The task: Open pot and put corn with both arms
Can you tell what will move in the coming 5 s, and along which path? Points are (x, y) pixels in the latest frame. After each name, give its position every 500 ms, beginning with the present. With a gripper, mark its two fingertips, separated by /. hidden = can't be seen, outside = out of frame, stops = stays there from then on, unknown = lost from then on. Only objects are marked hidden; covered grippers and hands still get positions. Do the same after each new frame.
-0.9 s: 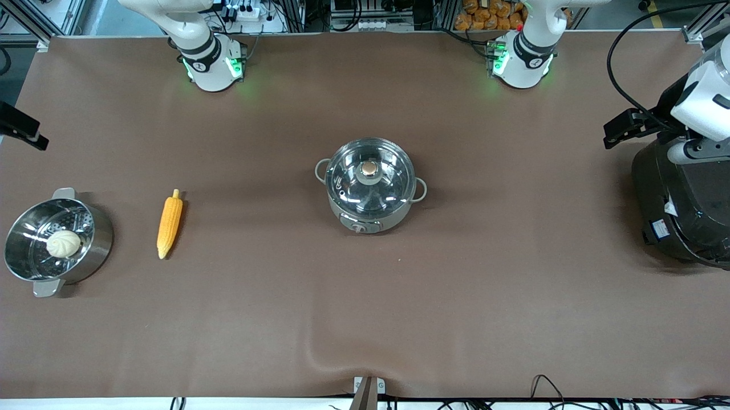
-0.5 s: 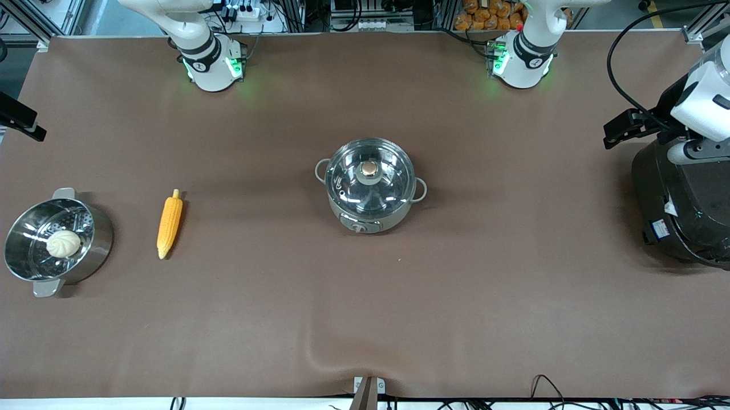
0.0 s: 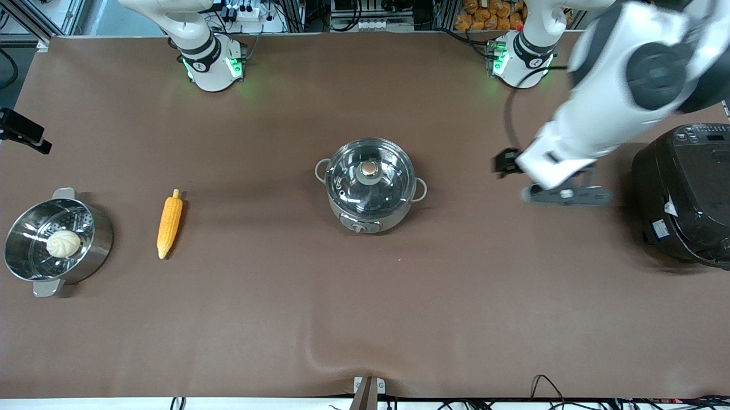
yellow corn cob: (170, 224) (170, 224) (170, 224) (170, 224) (166, 225) (172, 224) (163, 224) (159, 220) (209, 210) (283, 198) (357, 186)
glass pot lid with knob: (370, 177) (370, 177) (370, 177) (370, 177) (370, 177) (370, 177) (370, 177) (387, 181) (431, 192) (484, 204) (537, 216)
robot's left gripper: (503, 175)/(547, 177) (407, 180)/(446, 176) (371, 172)/(406, 168) (353, 171)/(387, 168) (356, 176)/(385, 173) (354, 173)/(380, 171) (360, 173)/(377, 172) (366, 175)/(385, 174) (461, 188)/(483, 184) (572, 221)/(593, 219) (549, 218)/(567, 217)
robot's right gripper: outside/(49, 153) (37, 184)/(81, 186) (121, 206)/(155, 206) (162, 219)/(192, 218) (156, 220)/(185, 219) (165, 221)/(182, 220) (162, 224)/(174, 223) (147, 215)/(160, 213) (214, 206)/(227, 205) (323, 162)/(337, 162) (363, 169)/(375, 169)

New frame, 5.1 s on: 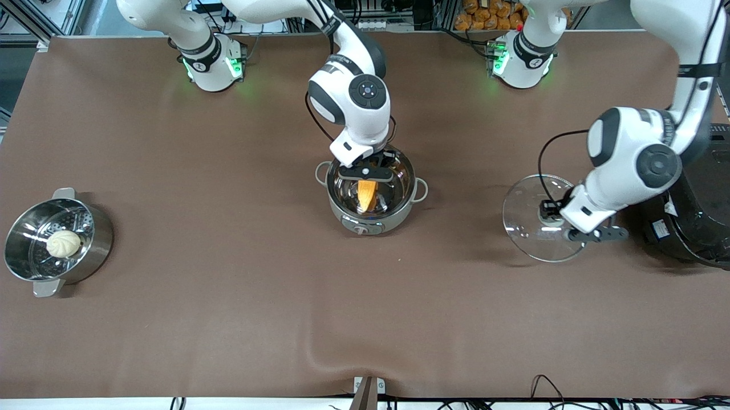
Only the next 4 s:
glass pot lid with knob: (545, 218) (536, 210) stops
robot's left gripper: (545, 215)/(563, 215) (535, 208)/(552, 207) (531, 210)/(549, 209) (559, 219)/(594, 217) (610, 196)/(656, 192) (618, 176)/(666, 172) (610, 162)/(660, 159) stops
robot's right gripper: (361, 171)/(374, 171) (349, 173)/(378, 176) (258, 170)/(296, 178) (157, 200)/(195, 208) (58, 174)/(99, 183) (35, 162)/(78, 172) (35, 165)/(78, 173) (28, 161)/(71, 169) (33, 159)/(77, 165)

